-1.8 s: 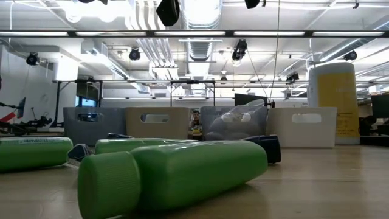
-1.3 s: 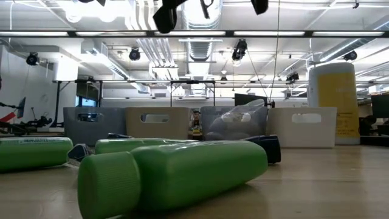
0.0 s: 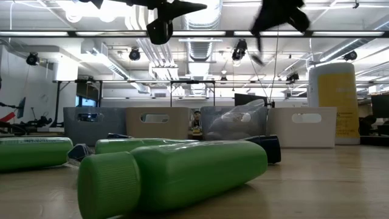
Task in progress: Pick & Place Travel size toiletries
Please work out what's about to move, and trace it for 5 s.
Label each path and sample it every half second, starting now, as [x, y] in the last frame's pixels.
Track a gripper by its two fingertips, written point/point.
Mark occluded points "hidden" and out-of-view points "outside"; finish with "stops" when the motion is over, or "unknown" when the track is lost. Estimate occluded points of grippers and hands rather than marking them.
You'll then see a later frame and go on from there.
green bottle: [23, 154] [23, 154] [23, 154] [23, 154] [23, 154] [23, 154] [23, 154] [23, 154] [23, 154] [23, 153] [77, 69]
small toothpaste tube: [257, 59] [287, 96] hidden hidden hidden hidden hidden hidden hidden hidden hidden
robot's left gripper: [205, 4]/outside [205, 4]/outside [204, 5]/outside [205, 6]/outside [136, 48]/[139, 35] [26, 34]/[8, 16] outside outside [32, 153]/outside [2, 173]/outside [107, 56]/[104, 51]
robot's right gripper: [251, 33]/[252, 34] [278, 79]/[280, 79] [277, 93]/[290, 95] [264, 56]/[279, 65] [270, 47]/[286, 60] [270, 45]/[286, 59] [274, 44]/[287, 57] [275, 45]/[288, 58] [277, 50]/[292, 64] [277, 51]/[292, 65] [238, 6]/[249, 36]

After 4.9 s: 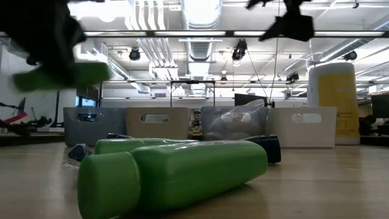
green bottle: [62, 77] [137, 38] [163, 17] [145, 47] [169, 25] [161, 81] hidden hidden hidden hidden hidden
robot's left gripper: [80, 81]/[75, 78] [149, 45]/[152, 39] [169, 24]/[169, 14] [149, 53]/[155, 46] [173, 34]/[178, 23] [161, 85]/[168, 80] [156, 113]/[175, 105] [155, 46]/[160, 21] [135, 99]/[129, 87] [131, 137]/[127, 137] [139, 149]/[130, 155]
robot's right gripper: [249, 12]/[260, 41] [209, 8]/[223, 42] outside/[209, 38] [197, 3]/[212, 40] [195, 2]/[211, 40] [196, 0]/[212, 39] [205, 1]/[221, 39] [214, 1]/[230, 39] [231, 11]/[247, 48] [247, 6]/[262, 46] [245, 10]/[261, 48]

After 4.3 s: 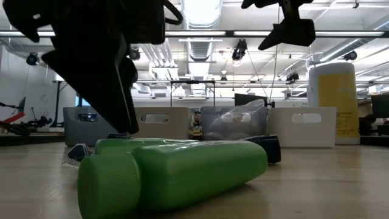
dark blue tube: [129, 145] [129, 140] [130, 136] [120, 83] [100, 90] hidden hidden hidden hidden hidden hidden
dark blue tube: [250, 150] [250, 149] [250, 149] [251, 149] [252, 148] [252, 148] [252, 148] [252, 148] [231, 126] [210, 104] [136, 77]
robot's left gripper: [134, 130]/[129, 127] [133, 144]/[127, 148] [135, 153]/[130, 157] [123, 59]/[131, 54] [102, 89]/[111, 87] [121, 91]/[142, 76] [184, 47]/[186, 27] [241, 86]/[228, 80] [255, 152]/[241, 162] [228, 132]/[227, 132] [139, 59]/[141, 58]
robot's right gripper: [244, 10]/[260, 49] [246, 8]/[262, 47] [244, 10]/[260, 48] outside/[258, 29] outside/[260, 29] [245, 4]/[263, 34] [259, 9]/[275, 40] [295, 8]/[309, 44] outside/[331, 35] outside/[333, 30] outside/[312, 17]

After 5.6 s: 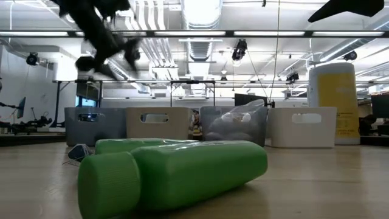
green bottle: [176, 177] [176, 177] [176, 177] [177, 177] [183, 174] [176, 178] [179, 176] [201, 172] stops
small toothpaste tube: [83, 155] [83, 155] [83, 155] [84, 155] [85, 155] [87, 156] [94, 156] [187, 35] hidden hidden hidden
robot's left gripper: [124, 80]/[139, 72] [150, 44]/[156, 25] [164, 115]/[169, 112] [151, 129]/[150, 133] [150, 137]/[150, 141] [134, 159]/[127, 168] [139, 169]/[138, 170] [210, 33]/[211, 31] outside outside outside
robot's right gripper: outside/[309, 20] outside/[313, 28] outside/[322, 30] outside/[331, 26] outside/[332, 29] outside/[331, 30] outside/[330, 30] outside outside outside outside

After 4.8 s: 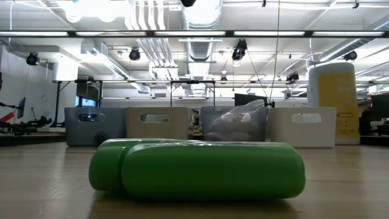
small toothpaste tube: hidden hidden hidden [291, 85] [295, 116] hidden hidden hidden hidden hidden hidden
robot's left gripper: outside outside outside [193, 38]/[201, 17] [186, 47]/[193, 28] [185, 48]/[191, 31] [172, 60]/[176, 46] [165, 53]/[166, 28] [143, 49]/[133, 12] [141, 93]/[112, 54] [145, 147]/[122, 141]
robot's right gripper: outside outside outside [280, 72]/[282, 73] [286, 109]/[288, 110] [280, 111]/[294, 114] [252, 74]/[268, 82] [252, 47]/[266, 63] [260, 43]/[271, 68] [277, 65]/[285, 86] [303, 55]/[307, 86]

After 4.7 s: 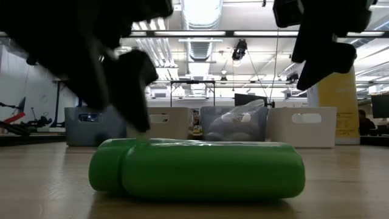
green bottle: [162, 156] [167, 156] [173, 156] [164, 70] [158, 75] hidden hidden hidden hidden hidden hidden
robot's left gripper: [144, 127]/[106, 105] [154, 149]/[134, 147] [158, 169]/[145, 174] [174, 57]/[181, 44] [158, 81]/[168, 77] [158, 108]/[173, 101] [176, 37]/[179, 12] [125, 71]/[115, 33] [103, 50]/[90, 7] [119, 8]/outside [112, 3]/outside
robot's right gripper: [293, 65]/[298, 89] [299, 55]/[304, 86] [298, 55]/[301, 84] [276, 1]/[284, 28] [267, 3]/[280, 29] [266, 5]/[280, 34] [274, 4]/[283, 34] [317, 31]/[306, 63] [298, 20]/[284, 64] outside/[261, 45] [239, 1]/[273, 56]

